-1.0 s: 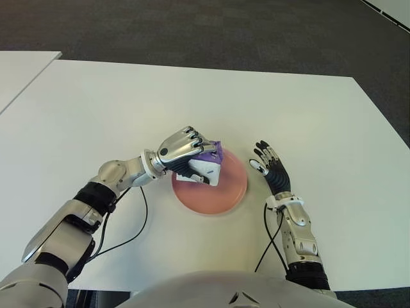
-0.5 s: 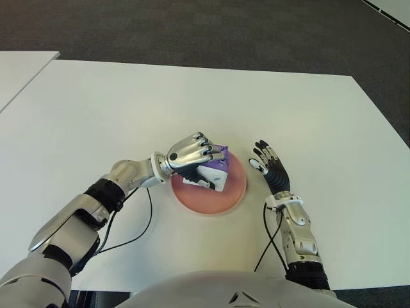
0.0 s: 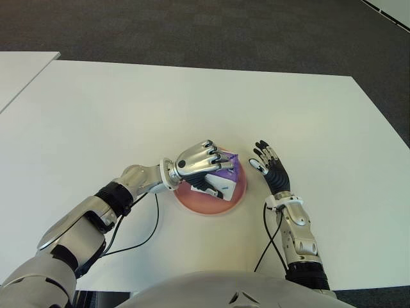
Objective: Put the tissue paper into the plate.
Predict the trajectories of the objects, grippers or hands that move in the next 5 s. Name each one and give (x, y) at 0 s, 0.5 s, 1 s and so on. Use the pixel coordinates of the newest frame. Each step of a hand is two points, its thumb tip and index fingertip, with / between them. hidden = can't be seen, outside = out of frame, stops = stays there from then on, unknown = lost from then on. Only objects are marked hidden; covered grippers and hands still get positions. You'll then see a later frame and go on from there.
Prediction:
purple and white tissue pack: (216, 175) (218, 177) (221, 179) (223, 176) (222, 170) (219, 166) (218, 165) stops
left robot hand: (222, 196)/(233, 166) (224, 198)/(235, 167) (226, 200)/(237, 167) (223, 196)/(241, 164) (219, 193)/(242, 160) (218, 193)/(241, 156) (214, 183)/(233, 145) (206, 159)/(217, 116) (178, 114)/(181, 73) (140, 90)/(142, 66) (156, 120)/(150, 102)

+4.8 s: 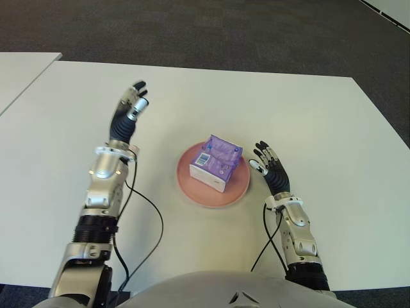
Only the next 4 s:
left robot hand: (146, 101)/(142, 82) (171, 148)/(163, 133) (179, 150)/(171, 132) (179, 147)/(170, 131) (175, 144)/(166, 128) (161, 139)/(151, 125) (153, 137)/(144, 125) stops

